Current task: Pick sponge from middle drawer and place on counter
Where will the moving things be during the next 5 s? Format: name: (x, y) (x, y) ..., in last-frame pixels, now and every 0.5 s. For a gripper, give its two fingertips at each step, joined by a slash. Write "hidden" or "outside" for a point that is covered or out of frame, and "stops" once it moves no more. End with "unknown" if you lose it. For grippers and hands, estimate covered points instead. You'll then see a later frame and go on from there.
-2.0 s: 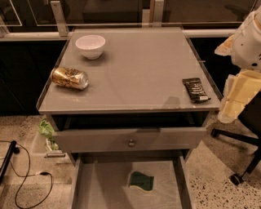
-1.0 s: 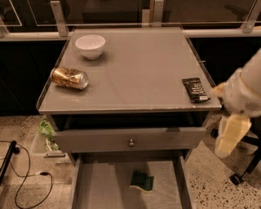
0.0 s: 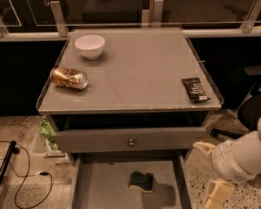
white gripper with yellow fingers: (194, 145)/(205, 207) (188, 149)/(195, 207) (181, 153)/(186, 207) (176, 157)/(177, 207) (174, 161)/(171, 207) (168, 162)/(164, 207) (162, 160)/(155, 207) (157, 161)/(150, 205) (152, 164)/(146, 205) (148, 166)/(143, 207) (143, 170)/(140, 202)

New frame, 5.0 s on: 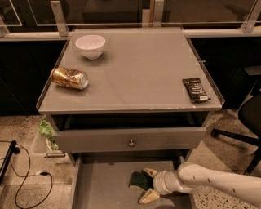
green and yellow sponge: (142, 182) (141, 184) (141, 184) (144, 181) (150, 178) (158, 173) (167, 167) (173, 162) (175, 156) (171, 155) (162, 151)
white gripper with yellow fingers: (143, 170)/(140, 202) (142, 175)/(139, 195) (142, 176)/(139, 193) (145, 172)/(142, 190) (150, 168)/(148, 187) (158, 163)/(156, 182) (166, 157)/(165, 178) (172, 151)/(170, 173) (175, 145)/(172, 168) (169, 142)/(168, 169) (157, 134)/(160, 169)

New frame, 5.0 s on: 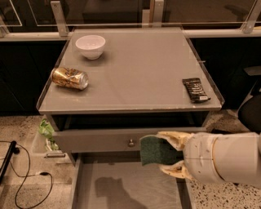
green and yellow sponge: (162, 151) (149, 123) (145, 108) (146, 99) (147, 91) (145, 70) (143, 60) (145, 63) (149, 70) (150, 73) (151, 75)
white gripper with yellow fingers: (157, 134)/(160, 169) (143, 105)/(148, 141) (139, 89)/(144, 126) (140, 81)/(144, 117) (141, 72)/(144, 108) (140, 54)/(143, 86) (139, 47)/(140, 74) (144, 51)/(143, 75) (150, 58)/(148, 80) (151, 62)/(149, 82) (152, 64)/(149, 84)

